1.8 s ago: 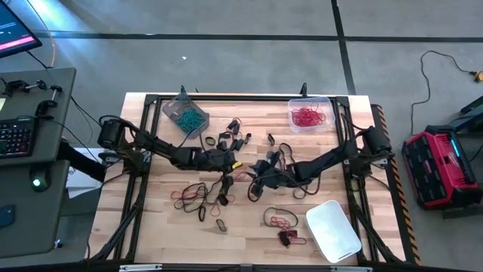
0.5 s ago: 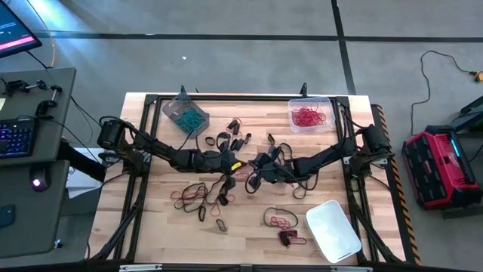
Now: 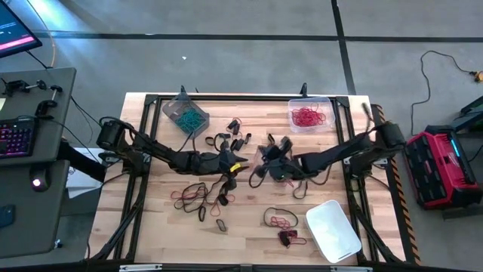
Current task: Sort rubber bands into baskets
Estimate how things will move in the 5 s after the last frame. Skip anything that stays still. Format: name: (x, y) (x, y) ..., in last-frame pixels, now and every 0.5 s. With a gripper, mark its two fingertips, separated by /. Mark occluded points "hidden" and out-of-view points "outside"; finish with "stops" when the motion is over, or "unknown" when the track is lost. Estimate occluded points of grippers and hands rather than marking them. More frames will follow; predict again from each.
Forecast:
red rubber band: (256, 159) (286, 125) hidden hidden hidden (306, 116) (306, 116) (306, 116) (306, 116) (306, 116) hidden
red rubber band: (281, 176) (281, 176) (281, 176) (281, 176) (281, 176) (281, 176) (281, 176) (281, 176) (281, 175) (281, 170) (281, 164)
robot's right gripper: (258, 147)/(258, 147) (289, 115)/(289, 115) (317, 98)/(317, 98) (315, 107)/(315, 107) (304, 109)/(312, 105) (284, 151)/(289, 145) (284, 182)/(287, 176) (288, 185)/(290, 182) (292, 177)/(292, 177) (290, 154)/(290, 154) (297, 122)/(297, 122)

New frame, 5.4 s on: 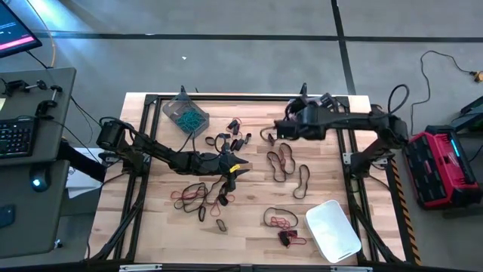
red rubber band: (281, 159) (281, 159) (281, 159) (281, 159) hidden hidden hidden hidden (295, 120) (300, 118) (304, 116)
robot's left gripper: (248, 163)/(249, 170) (248, 163)/(249, 170) (248, 161)/(249, 168) (244, 161)/(244, 163) (246, 163)/(246, 163) (246, 163)/(246, 163) (246, 163)/(246, 163) (246, 163)/(246, 163) (246, 164)/(246, 164) (244, 159)/(244, 159) (240, 148)/(240, 148)
robot's right gripper: (311, 102)/(311, 102) (310, 103)/(310, 103) (312, 105)/(316, 102) (292, 115)/(295, 112) (281, 154)/(284, 150) (279, 155)/(282, 151) (280, 151)/(280, 151) (281, 138)/(281, 138) (300, 112)/(300, 112) (312, 101)/(312, 101) (310, 106)/(310, 106)

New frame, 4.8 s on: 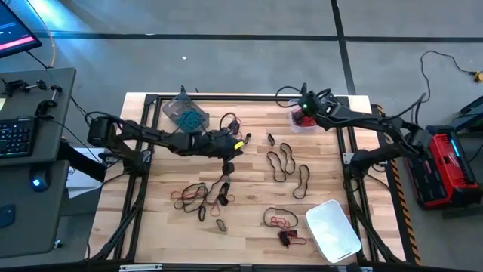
red rubber band: (235, 125) (235, 125) (235, 125) hidden hidden hidden hidden hidden (251, 131) (252, 134) (253, 139)
wide black rubber band: (234, 126) hidden hidden hidden hidden hidden hidden hidden (241, 137) hidden hidden
robot's left gripper: (243, 153)/(243, 153) (236, 142)/(236, 142) (235, 133)/(237, 137) (236, 126)/(239, 130) (235, 123)/(238, 127) (236, 128)/(237, 130) (242, 125)/(242, 125) (245, 121)/(245, 121) (245, 119)/(245, 119) (254, 131)/(254, 131) (254, 130)/(254, 130)
robot's right gripper: (308, 104)/(308, 104) (309, 105)/(309, 105) (303, 101)/(309, 98) (297, 105)/(303, 101) (297, 105)/(302, 102) (297, 106)/(302, 102) (296, 109)/(301, 105) (293, 113)/(294, 113) (271, 132)/(272, 131) (258, 140)/(261, 133) (253, 143)/(254, 138)

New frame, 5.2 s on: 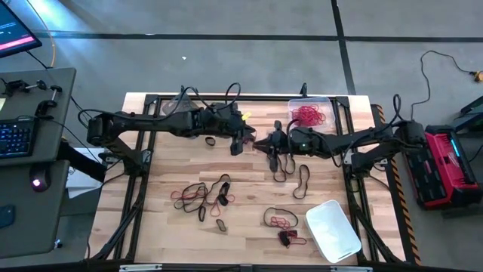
red rubber band: (253, 141) (252, 141) (252, 141) (257, 138) (263, 135) (284, 119) (294, 116) (301, 115) stops
robot's left gripper: (254, 130)/(254, 130) (254, 130)/(254, 130) (254, 130)/(254, 130) (255, 135)/(255, 135) (254, 135)/(254, 136) (254, 132)/(255, 140) (255, 142)/(255, 150) (238, 169)/(236, 177) (208, 186)/(206, 194) (183, 192)/(182, 196) (177, 190)/(176, 193)
robot's right gripper: (253, 145)/(253, 144) (252, 150)/(253, 144) (252, 153)/(253, 145) (253, 142)/(255, 134) (255, 138)/(255, 138) (283, 109)/(283, 109) (307, 102)/(307, 102) (306, 112)/(306, 112) (302, 116)/(308, 111) (295, 122)/(301, 116) (294, 123)/(300, 118)

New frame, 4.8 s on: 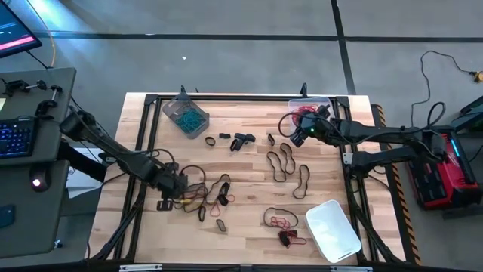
red rubber band: (185, 196) (185, 196) (185, 196) (189, 194) (203, 184) (224, 169) (234, 168) (237, 168) (238, 168) (241, 168) (270, 135)
robot's left gripper: (178, 191)/(177, 194) (180, 188)/(179, 194) (179, 191)/(178, 194) (182, 183)/(182, 183) (203, 170)/(203, 170) (221, 155)/(221, 155) (233, 156)/(233, 156) (239, 159)/(239, 159) (239, 161)/(239, 161) (237, 154)/(238, 159) (236, 151)/(236, 158)
robot's right gripper: (294, 123)/(300, 118) (294, 123)/(300, 118) (294, 124)/(300, 118) (289, 130)/(294, 123) (279, 137)/(284, 130) (257, 159)/(259, 151) (244, 166)/(246, 157) (231, 167)/(233, 158) (233, 161)/(233, 161) (239, 158)/(239, 158) (269, 124)/(269, 124)

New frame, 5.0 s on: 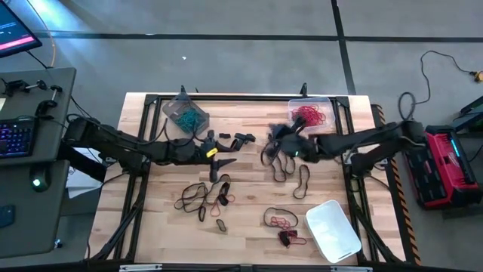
red rubber band: (270, 135) (299, 114) (304, 113) stops
red rubber band: (221, 204) (221, 204) (221, 204) (221, 204) (221, 204) (221, 204) (221, 204) (221, 204) (221, 204) (224, 201) (232, 194)
robot's left gripper: (236, 151)/(236, 158) (233, 149)/(234, 156) (233, 149)/(234, 156) (233, 149)/(234, 156) (229, 162)/(229, 168) (223, 179)/(222, 182) (224, 181)/(224, 181) (227, 181)/(227, 181) (226, 181)/(226, 182) (226, 181)/(226, 181) (227, 177)/(227, 177)
robot's right gripper: (269, 124)/(269, 124) (299, 91)/(299, 91) (305, 90)/(305, 90) (309, 101)/(312, 99) (297, 109)/(301, 107) (267, 159)/(268, 157) (244, 182)/(245, 180) (233, 194)/(234, 187) (231, 198)/(232, 194) (234, 192)/(234, 192) (247, 173)/(247, 173)

